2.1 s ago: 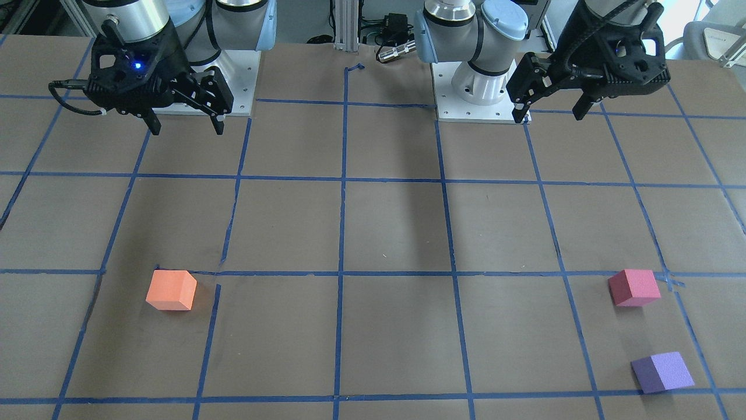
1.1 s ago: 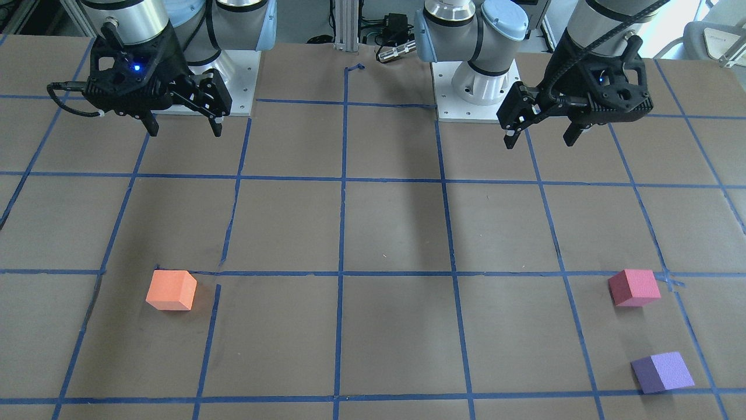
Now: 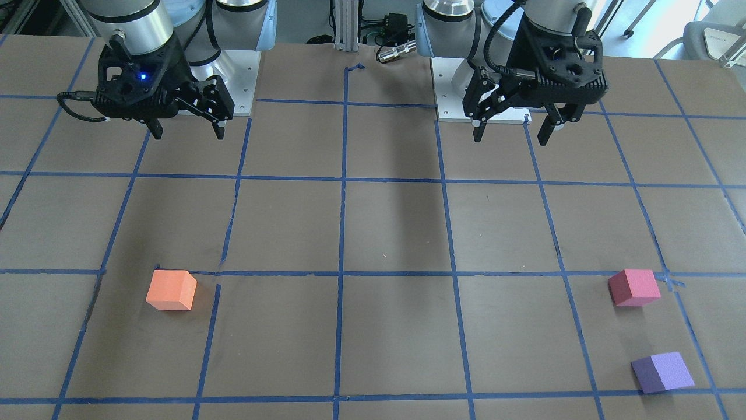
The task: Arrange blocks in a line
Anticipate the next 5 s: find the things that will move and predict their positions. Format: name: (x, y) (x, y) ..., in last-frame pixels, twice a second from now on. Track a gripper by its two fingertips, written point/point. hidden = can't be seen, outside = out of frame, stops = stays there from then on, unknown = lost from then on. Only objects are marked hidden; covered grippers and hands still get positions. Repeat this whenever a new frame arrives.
orange block: (171, 291) (171, 291) (171, 291) (171, 291) (171, 291) (171, 291) (171, 291) (171, 291) (172, 293) (173, 297) (207, 302)
robot's left gripper: (538, 142)/(479, 139) (534, 137)/(475, 134) (544, 153)/(482, 151) (549, 166)/(486, 163) (554, 170)/(489, 168) (540, 173)/(478, 171) (525, 172)/(466, 168) stops
robot's right gripper: (219, 135)/(162, 135) (216, 139)/(159, 138) (215, 154)/(159, 151) (207, 207)/(153, 205) (209, 264)/(156, 266) (190, 283)/(138, 286) (189, 287)/(139, 290) (194, 289)/(147, 292) (191, 291)/(154, 292) (187, 297)/(155, 298) (238, 300)/(207, 298)

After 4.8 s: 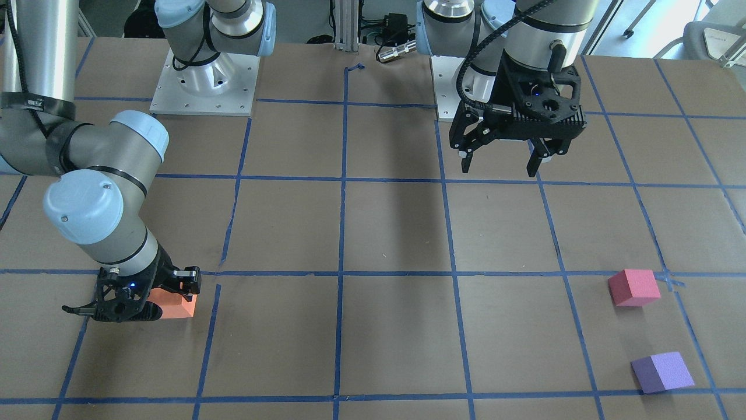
orange block: (174, 299) (270, 308) (315, 317) (342, 321) (357, 322) (364, 322) (364, 322) (364, 322) (364, 322) (364, 322) (375, 325)
robot's left gripper: (527, 173)/(467, 169) (527, 173)/(467, 169) (528, 172)/(468, 168) (529, 172)/(469, 168) (532, 170)/(471, 166) (535, 170)/(475, 166) (536, 202)/(477, 198) (503, 254)/(446, 249) (438, 304)/(384, 300) (399, 331)/(349, 329) (390, 330)/(343, 330)
robot's right gripper: (217, 299)/(186, 298) (283, 305)/(253, 302) (338, 318)/(308, 315) (365, 321)/(337, 319) (377, 321)/(347, 320) (387, 318)/(341, 315) (355, 287)/(301, 286) (259, 252)/(197, 254) (201, 250)/(138, 254) (192, 253)/(128, 257) (191, 252)/(128, 256)

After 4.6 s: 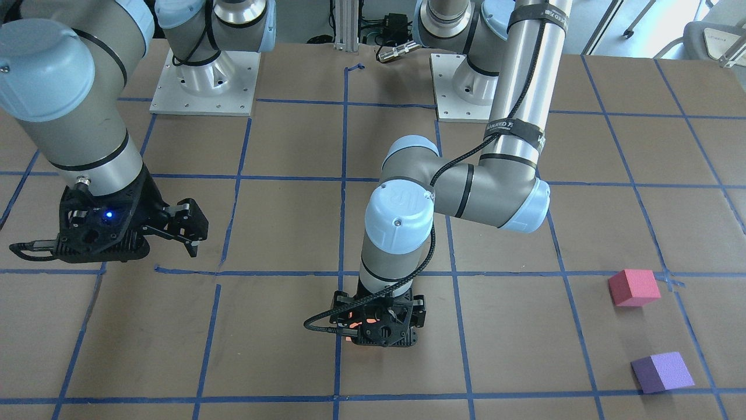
orange block: (364, 322) (376, 325) (388, 328) (401, 331) (484, 332) (570, 334) (656, 335) (667, 337) (673, 338) (667, 334) (662, 329)
purple block: (662, 372) (662, 372) (662, 372) (662, 372) (662, 372) (662, 372) (662, 372) (664, 373) (666, 373) (677, 371) (689, 369)
robot's left gripper: (398, 332)/(348, 330) (389, 329)/(343, 330) (373, 330)/(343, 331) (413, 337)/(386, 339) (538, 341)/(511, 344) (648, 346)/(621, 345) (679, 347)/(653, 345) (676, 352)/(651, 350) (685, 350)/(660, 348) (685, 348)/(660, 346) (675, 338)/(652, 337)
robot's right gripper: (191, 253)/(128, 257) (191, 252)/(128, 256) (192, 252)/(128, 257) (190, 246)/(125, 250) (191, 241)/(128, 245) (190, 238)/(127, 241) (191, 191)/(127, 194) (198, 156)/(135, 159) (196, 154)/(133, 156) (197, 148)/(133, 151) (196, 146)/(132, 149)

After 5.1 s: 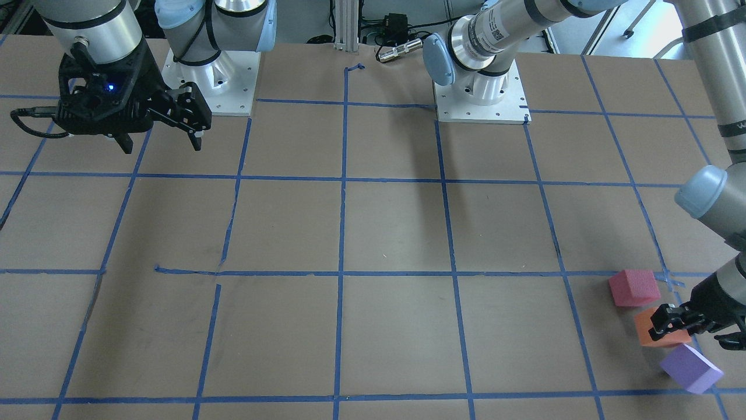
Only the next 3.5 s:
orange block: (661, 328) (656, 328) (652, 329) (647, 329) (653, 339) (657, 345) stops
purple block: (691, 369) (690, 379) (690, 389) (689, 399) stops
robot's left gripper: (675, 338)/(653, 338) (669, 341)/(648, 341) (657, 340)/(637, 340) (660, 340)/(639, 339) (662, 344)/(641, 342) (685, 348)/(647, 346) (687, 333)/(645, 330) (676, 279)/(629, 273)
robot's right gripper: (196, 146)/(132, 149) (197, 147)/(134, 149) (197, 147)/(134, 150) (197, 147)/(133, 150) (197, 147)/(134, 150) (196, 148)/(132, 151) (175, 149)/(109, 147) (173, 148)/(106, 146)

